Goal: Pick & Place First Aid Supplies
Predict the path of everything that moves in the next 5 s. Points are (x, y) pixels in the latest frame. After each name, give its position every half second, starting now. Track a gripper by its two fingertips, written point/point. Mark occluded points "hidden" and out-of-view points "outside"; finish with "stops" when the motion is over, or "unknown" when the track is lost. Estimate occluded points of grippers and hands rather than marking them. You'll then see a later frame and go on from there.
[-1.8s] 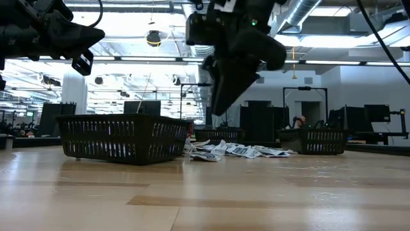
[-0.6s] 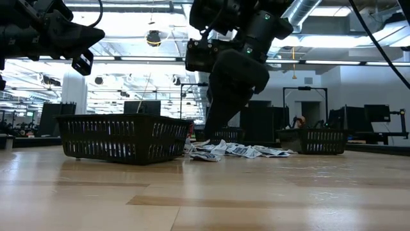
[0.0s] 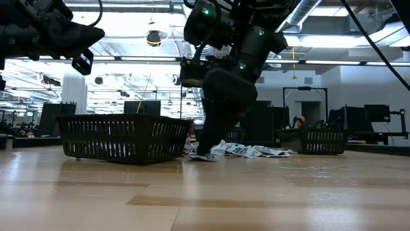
white first aid packet: (204, 157) (209, 155) (213, 139) (209, 117) (184, 94) (160, 71) hidden hidden hidden hidden hidden
robot's right gripper: (200, 153)/(201, 153) (207, 155)/(207, 155) (213, 136)/(213, 136) (209, 114)/(209, 114) (168, 80)/(168, 80) (155, 63)/(155, 63) (155, 72)/(151, 69) (184, 92)/(180, 87) (239, 127)/(237, 125) (245, 137)/(243, 137) (249, 139)/(247, 139)

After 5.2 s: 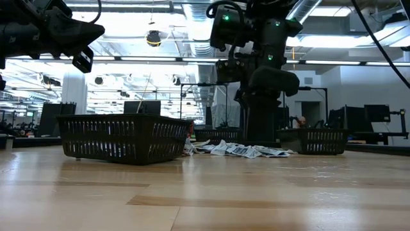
white first aid packet: (247, 152) (247, 153) (244, 153) (245, 153) (247, 154) (248, 154) (246, 154) (244, 153) (243, 153) (242, 153) (238, 143)
robot's right gripper: (249, 139)/(247, 139) (252, 148)/(250, 147) (254, 168)/(253, 168) (251, 151)/(251, 151) (253, 134)/(253, 134) (269, 156)/(260, 154) (271, 156)/(263, 153) (265, 155)/(257, 152) (260, 158)/(251, 155) (267, 177)/(259, 174) (254, 159)/(253, 159)

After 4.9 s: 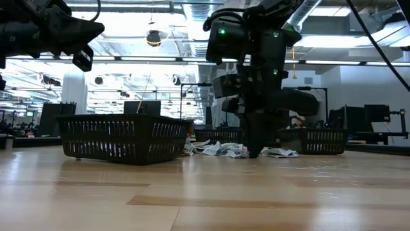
white first aid packet: (242, 153) (213, 83) (151, 32) hidden hidden hidden hidden hidden hidden hidden hidden
white first aid packet: (213, 149) (216, 151) (216, 151) (216, 151) (216, 151) (216, 151) (216, 151) (217, 151) (218, 151) (215, 145) (200, 125)
robot's left gripper: (104, 29)/(104, 28) (104, 28)/(103, 28) (104, 28)/(103, 27) (104, 27)/(103, 27) (104, 28)/(103, 27) (104, 27)/(103, 27) (104, 27)/(103, 26) (103, 22)/(103, 21) stops
robot's right gripper: (260, 172)/(260, 172) (218, 85)/(218, 85) (159, 30)/(159, 30) (137, 64)/(136, 65) (145, 71)/(143, 74) (210, 82)/(208, 82) (216, 128)/(213, 127) (217, 155)/(214, 153) (221, 159)/(217, 157) (220, 159)/(219, 158) (195, 126)/(194, 126)

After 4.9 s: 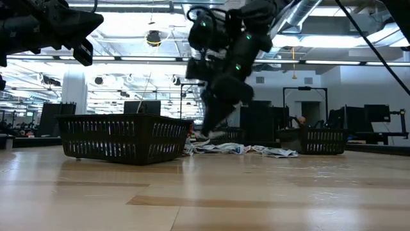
white first aid packet: (208, 134) (169, 89) (151, 67) (139, 52) (137, 64) (131, 111) hidden hidden hidden hidden hidden
robot's right gripper: (202, 135)/(202, 135) (164, 87)/(164, 87) (144, 60)/(144, 61) (132, 48)/(132, 48) (131, 47)/(131, 48) (131, 46)/(132, 51) (137, 46)/(141, 50) (211, 96)/(211, 97) (247, 127)/(247, 126) (283, 141)/(280, 141) (278, 146)/(276, 145)

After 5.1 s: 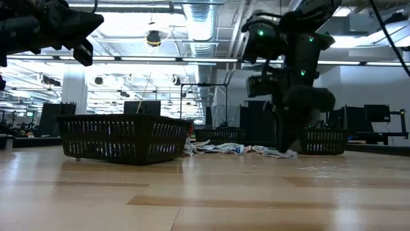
white first aid packet: (281, 153) (278, 151) (271, 141) (274, 123) (290, 104) (304, 117) hidden hidden hidden hidden hidden
white and blue packet: (283, 155) (283, 155) (285, 155) (286, 155) (286, 155) (286, 155) (286, 155) (286, 155) (286, 155) (285, 155) (278, 142)
robot's right gripper: (281, 153)/(278, 152) (278, 150)/(278, 150) (275, 142)/(275, 142) (277, 120)/(277, 120) (287, 96)/(287, 96) (303, 115)/(303, 115) (301, 120)/(301, 119) (286, 112)/(285, 111) (266, 118)/(264, 117) (281, 166)/(277, 164) (276, 159)/(276, 159)

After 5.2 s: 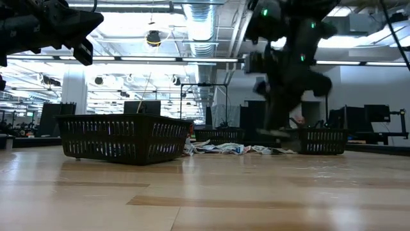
white and blue packet: (274, 133) (289, 113) (301, 110) (305, 121) hidden hidden hidden hidden hidden hidden hidden
robot's right gripper: (266, 131)/(266, 131) (288, 98)/(288, 98) (291, 111)/(291, 111) (294, 120)/(294, 120) (294, 120)/(294, 120) (282, 118)/(283, 117) (239, 99)/(239, 99) (235, 140)/(233, 139) (237, 157)/(235, 156) (227, 127)/(225, 125) (234, 170)/(232, 167)

